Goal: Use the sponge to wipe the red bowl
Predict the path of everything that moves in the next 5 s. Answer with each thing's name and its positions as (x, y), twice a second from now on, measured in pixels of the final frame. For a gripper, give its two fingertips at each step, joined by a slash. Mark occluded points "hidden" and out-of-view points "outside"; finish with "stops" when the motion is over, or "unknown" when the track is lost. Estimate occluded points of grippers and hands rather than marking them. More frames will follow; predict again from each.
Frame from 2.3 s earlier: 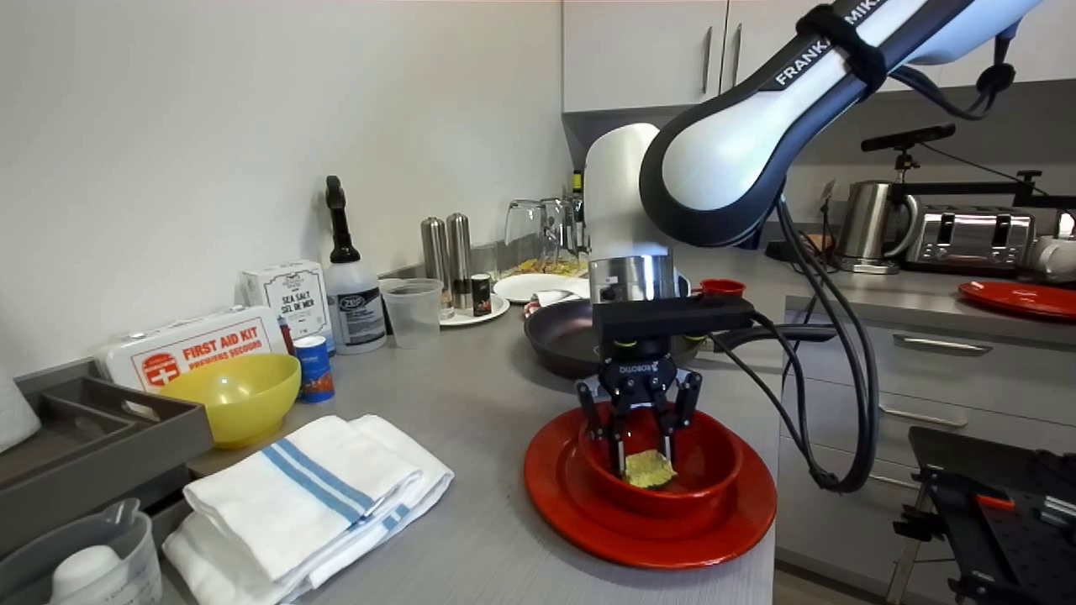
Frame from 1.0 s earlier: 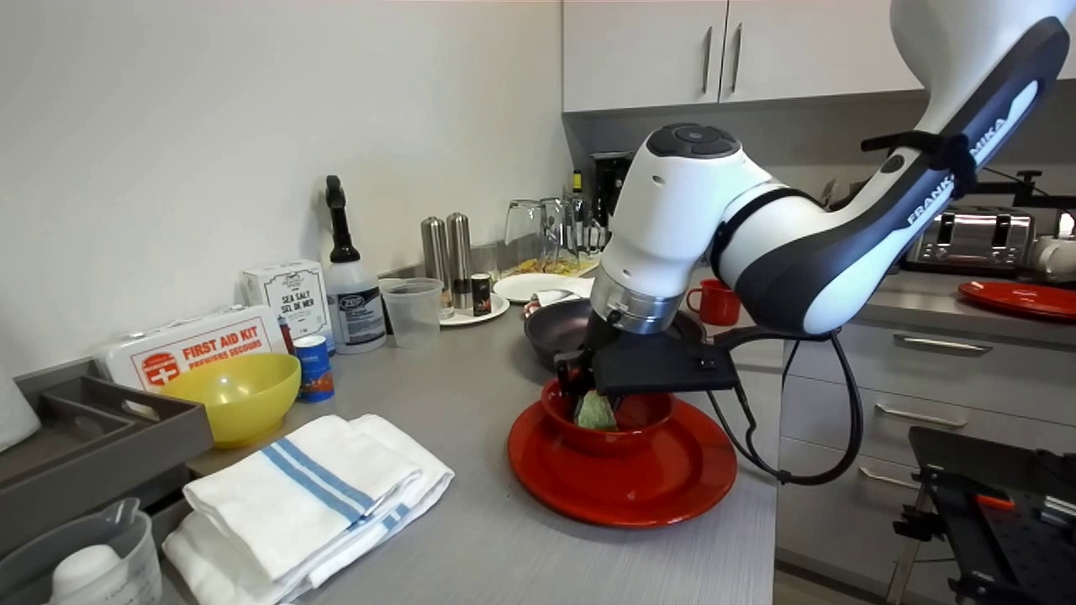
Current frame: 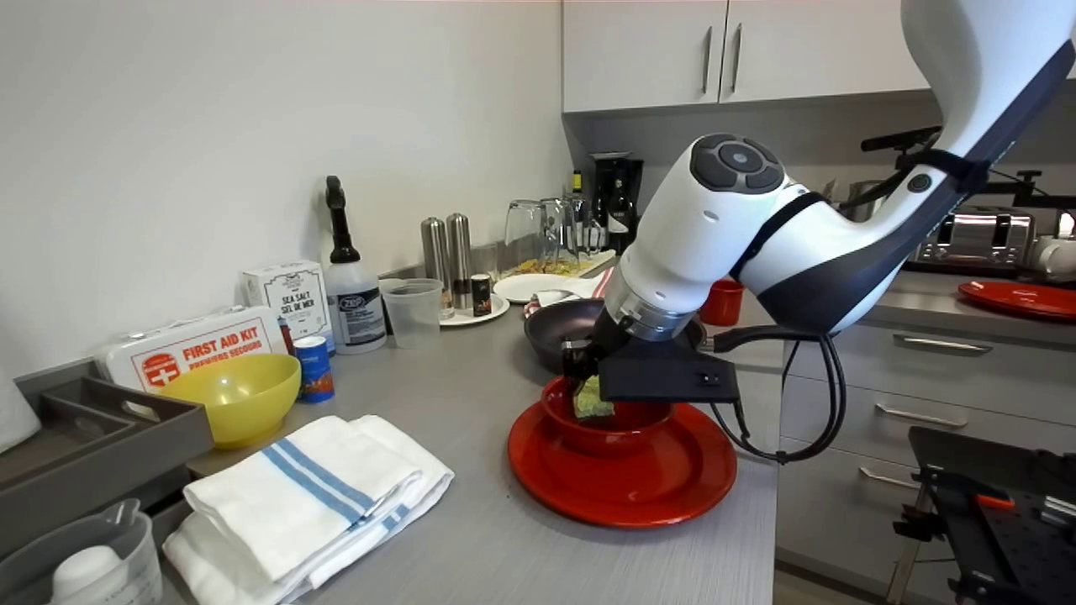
yellow-green sponge: (594, 397) (607, 412) (621, 426) (636, 441) (663, 446) (685, 450) (644, 447) (604, 438) (565, 404) (559, 391) (566, 424)
red bowl: (607, 412) (616, 421) (624, 430) (634, 439) (664, 446) (689, 452) (653, 448) (621, 441) (588, 424) (583, 422) (579, 428)
large red plate: (622, 457) (629, 468) (637, 479) (645, 489) (660, 495) (674, 501) (669, 499) (653, 490) (616, 466) stops
gripper: (604, 390)/(573, 390) (620, 402)/(590, 402) (630, 420)/(598, 420) (648, 440)/(613, 442) (681, 445)/(646, 452) (699, 444)/(664, 455) (667, 443)/(632, 451) (619, 437)/(584, 437) (576, 404)/(544, 397) (571, 387)/(540, 378) (586, 443)/(552, 432)

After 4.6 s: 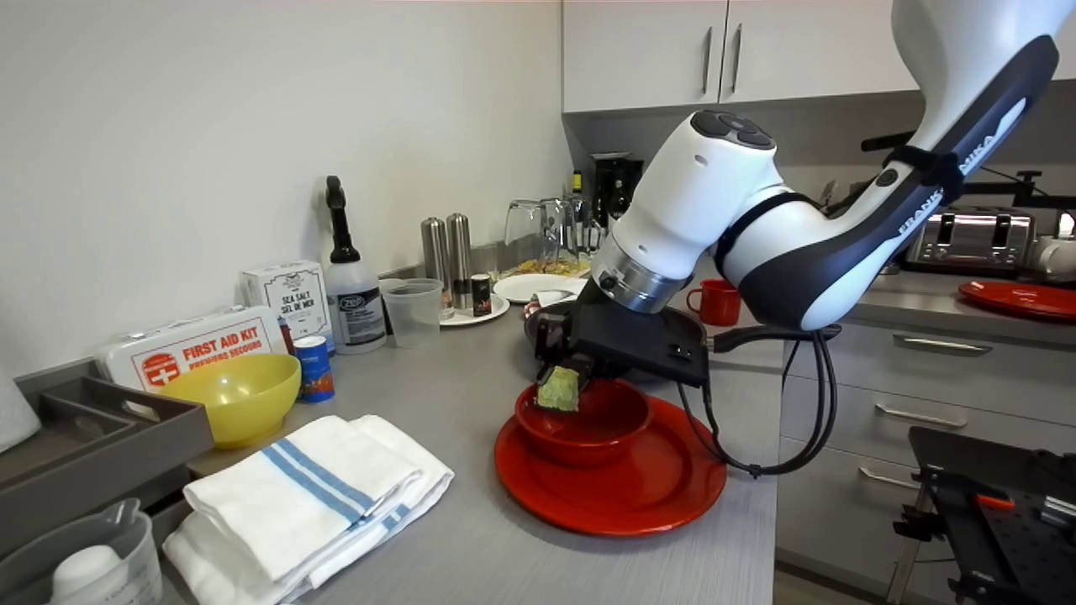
yellow-green sponge: (558, 390) (568, 433) (584, 453) (609, 459) (641, 465) (664, 461) (675, 452) (680, 440) (685, 428) (665, 438) (598, 436)
red bowl: (583, 422) (578, 429) (583, 435) (605, 441) (636, 448) (659, 447) (668, 440) (671, 431) (674, 422) (650, 434) (616, 432)
large red plate: (610, 462) (610, 462) (610, 462) (610, 462) (610, 462) (626, 461) (634, 456) (641, 452) stops
gripper: (572, 391)/(541, 382) (587, 452)/(552, 440) (595, 461)/(558, 449) (624, 466)/(586, 460) (657, 468)/(617, 469) (678, 460)/(639, 468) (686, 450)/(650, 462) (698, 425)/(668, 443) (695, 416)/(667, 435) (678, 434)/(644, 448) (609, 438)/(572, 437)

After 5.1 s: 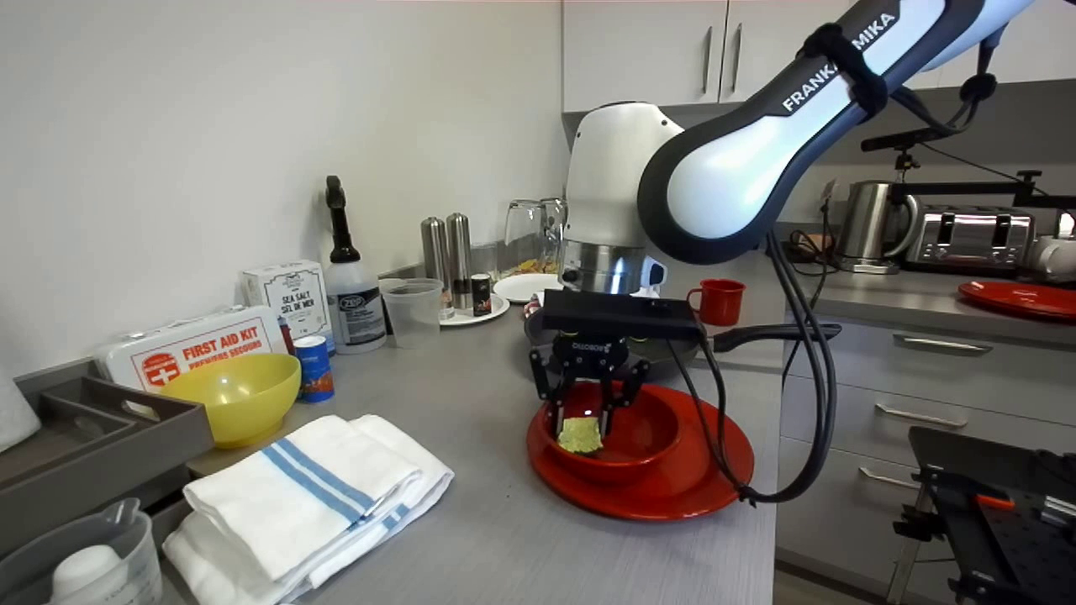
yellow-green sponge: (580, 435) (579, 439) (595, 442) (631, 453) (615, 444) (596, 433) (579, 424) (581, 426) (583, 427) (590, 429) (606, 431)
red bowl: (607, 432) (601, 434) (610, 434) (647, 445) (633, 437) (615, 429) (599, 422) stops
large red plate: (641, 452) (635, 452) (646, 454) (683, 465) (669, 461) (650, 456) (633, 452) (625, 450) (617, 448) stops
gripper: (598, 436)/(561, 433) (596, 442)/(560, 436) (613, 445)/(577, 441) (650, 452)/(612, 455) (661, 453)/(623, 457) (629, 446)/(593, 446) (590, 423)/(557, 416) (571, 395)/(541, 385) (576, 407)/(545, 398) (605, 439)/(570, 433) (621, 436)/(585, 433)

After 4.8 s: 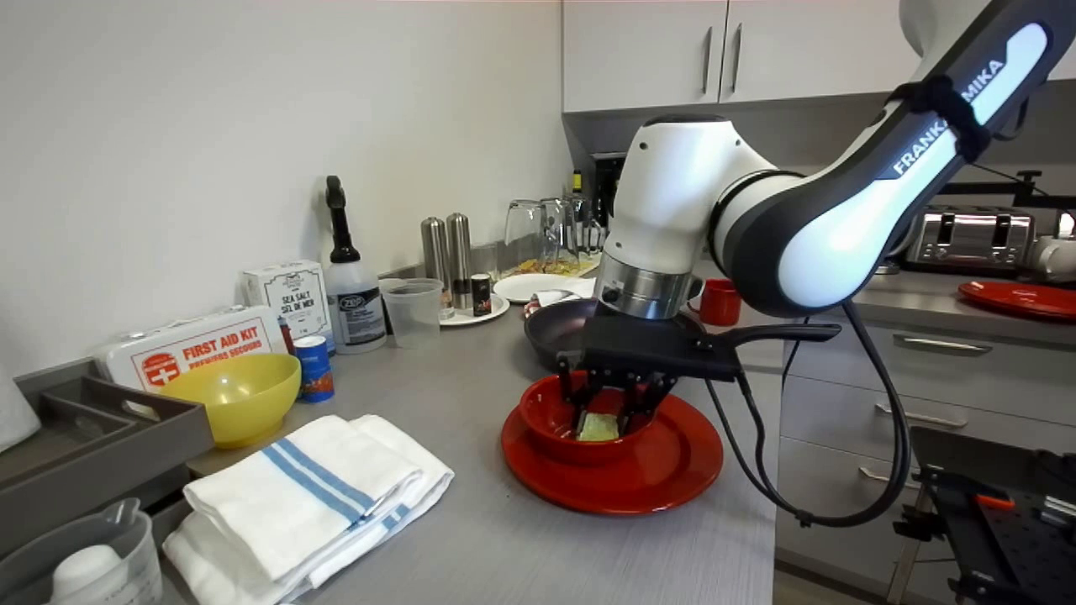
yellow-green sponge: (599, 430) (617, 433) (628, 424) (644, 373) (696, 339) (733, 353) (721, 385) (711, 396) stops
gripper: (613, 435)/(578, 430) (634, 436)/(597, 434) (645, 428)/(608, 430) (643, 361)/(608, 363) (692, 324)/(667, 331) (737, 348)/(712, 355) (730, 384)/(700, 386) (722, 396)/(691, 393) (745, 402)/(692, 398) (755, 371)/(689, 370) (765, 328)/(700, 331)

